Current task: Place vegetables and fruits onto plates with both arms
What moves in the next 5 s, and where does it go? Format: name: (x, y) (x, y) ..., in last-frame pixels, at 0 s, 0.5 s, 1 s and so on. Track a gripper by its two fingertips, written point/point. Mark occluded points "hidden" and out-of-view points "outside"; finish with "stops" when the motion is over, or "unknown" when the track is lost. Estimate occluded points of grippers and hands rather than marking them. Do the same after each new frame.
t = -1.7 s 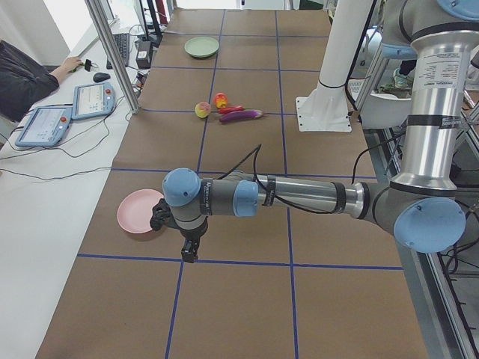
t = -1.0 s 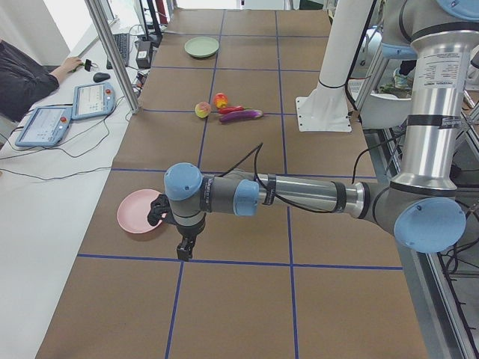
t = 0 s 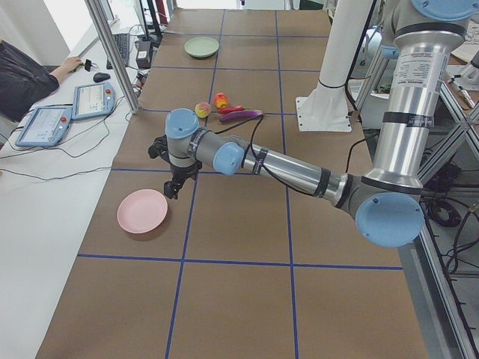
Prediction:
purple eggplant: (240, 115) (240, 115) (240, 115) (240, 115) (240, 115) (240, 115) (240, 115) (239, 114) (236, 113) (234, 112) (219, 120)
robot's left gripper: (175, 197)/(192, 179) (188, 160)/(200, 143) (210, 131)/(215, 114) (232, 116)/(234, 101) (241, 115)/(241, 102) (241, 119)/(241, 107) (245, 120)/(245, 111) (250, 120)/(250, 113) (252, 118)/(252, 114) (245, 114)/(244, 110) (232, 119)/(231, 114)
robot's right gripper: (243, 9)/(242, 5) (243, 8)/(241, 4) (242, 7)/(241, 3) (243, 8)/(242, 4) (241, 7)/(240, 3) (237, 5)/(235, 2) (234, 4)/(233, 1) (232, 3)/(231, 1) (229, 3)/(229, 1) (222, 7)/(223, 5) (216, 20)/(218, 18)

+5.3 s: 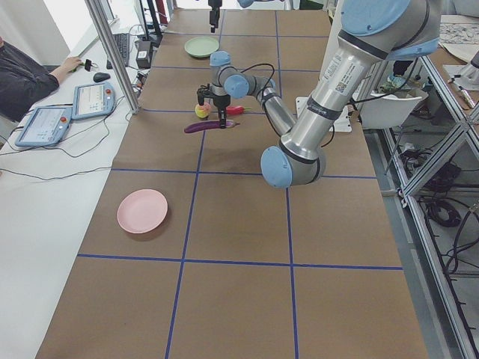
purple eggplant: (210, 126) (191, 140) (177, 151) (172, 156) (168, 160) (165, 164) (163, 168) (162, 172) (153, 185) (143, 199) (144, 201)
red-orange pomegranate: hidden hidden hidden hidden (220, 100) (220, 100) (221, 100) (221, 100) (217, 93) (212, 84) (205, 78)
robot's left gripper: (223, 129)/(222, 125) (205, 145)/(206, 140) (190, 158)/(192, 154) (184, 165)/(186, 160) (181, 168)/(183, 163) (180, 168)/(183, 163) (181, 168)/(183, 163) (179, 175)/(181, 170) (167, 196)/(170, 191) (157, 206)/(160, 201) (152, 208)/(157, 203)
robot's right gripper: (214, 35)/(217, 31) (213, 62)/(216, 56) (215, 82)/(218, 74) (217, 90)/(220, 82) (215, 99)/(218, 91) (215, 104)/(218, 95) (217, 107)/(219, 98) (217, 106)/(220, 99) (214, 99)/(217, 93) (207, 88)/(210, 83) (200, 81)/(205, 77)

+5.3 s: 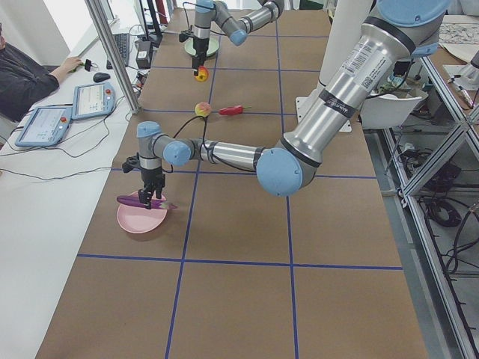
red-orange pomegranate: (201, 74) (195, 59) (189, 43) (186, 33) (191, 38) (195, 43) (198, 45) stops
robot's left gripper: (147, 208)/(159, 197) (144, 197)/(157, 184) (160, 165)/(168, 150) (197, 130)/(198, 115) (219, 120)/(217, 106) (228, 118)/(225, 105) (229, 118)/(226, 105) (239, 117)/(236, 105) (250, 110)/(246, 99) (245, 108)/(240, 98) (238, 113)/(234, 103)
robot's right gripper: (193, 73)/(197, 68) (184, 54)/(187, 49) (183, 41)/(185, 36) (183, 36)/(183, 29) (187, 43)/(186, 35) (196, 50)/(194, 42) (199, 51)/(197, 43) (198, 52)/(196, 44) (198, 52)/(196, 43) (196, 46)/(195, 39) (196, 41)/(194, 35)

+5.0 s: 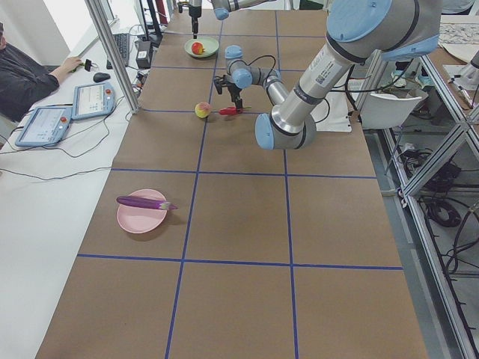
red chili pepper: (232, 110) (229, 108) (226, 107) (221, 106) (212, 106) (202, 106) (184, 124) (157, 159) (149, 172) (145, 177) (145, 177)
robot's left gripper: (238, 113)/(234, 103) (234, 115)/(230, 107) (230, 114)/(228, 110) (221, 108)/(219, 105) (212, 103)/(211, 100) (192, 114)/(192, 111) (168, 143)/(170, 139) (152, 166)/(155, 162) (143, 178)/(146, 174) stops
robot's right gripper: (196, 41)/(194, 35) (196, 39)/(194, 33) (196, 39)/(194, 33) (195, 38)/(196, 33) (197, 48)/(199, 44) (198, 63)/(201, 58) (198, 78)/(202, 72) (200, 95)/(203, 88) (202, 106)/(203, 97) (203, 110)/(203, 100) (202, 111)/(202, 101)

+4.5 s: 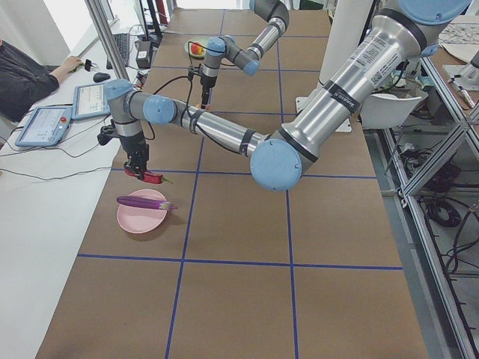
red chili pepper: (145, 177) (145, 177) (144, 177) (143, 181) (141, 191) (139, 202) (138, 211) (138, 218) stops
yellow-pink peach: (203, 110) (203, 110) (203, 110) (202, 109) (198, 105) (194, 100) (191, 95) (188, 88) (184, 79) (180, 69) (178, 40)
robot's left gripper: (142, 179)/(145, 175) (142, 180)/(145, 175) (141, 181)/(144, 177) (140, 181)/(143, 177) (137, 186)/(140, 182) (131, 207)/(135, 203) (137, 211)/(141, 208) (135, 221)/(139, 218) (128, 217)/(138, 210) (121, 203)/(135, 192) (125, 183)/(138, 172)
robot's right gripper: (203, 109)/(203, 100) (202, 111)/(202, 101) (202, 114)/(201, 104) (202, 117)/(202, 107) (200, 114)/(200, 106) (194, 107)/(195, 99) (190, 99)/(191, 92) (187, 92)/(189, 86) (183, 84)/(185, 78) (179, 68)/(180, 61) (180, 45)/(179, 38)

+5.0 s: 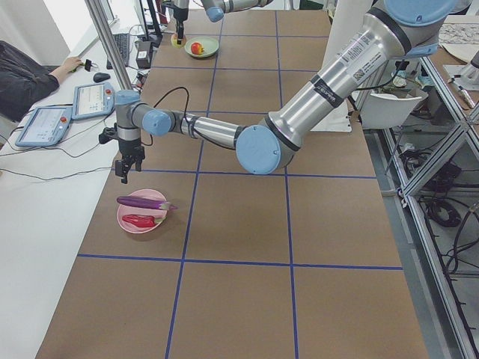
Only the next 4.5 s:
yellow-pink peach: (178, 40) (188, 31) (197, 22) (202, 29) (206, 37) (208, 41) stops
robot's left gripper: (125, 183)/(138, 172) (126, 174)/(139, 164) (126, 172)/(139, 161) (126, 171)/(139, 160) (126, 171)/(139, 160) (126, 171)/(139, 160) (124, 172)/(138, 159) (123, 190)/(140, 174) (133, 230)/(152, 208) (173, 269)/(189, 244)
robot's right gripper: (180, 46)/(179, 38) (190, 29)/(186, 21) (201, 29)/(196, 22) (206, 38)/(202, 32) (208, 42)/(203, 35) (205, 37)/(201, 30) (204, 19)/(200, 12) (215, 2)/outside outside (245, 3)/outside

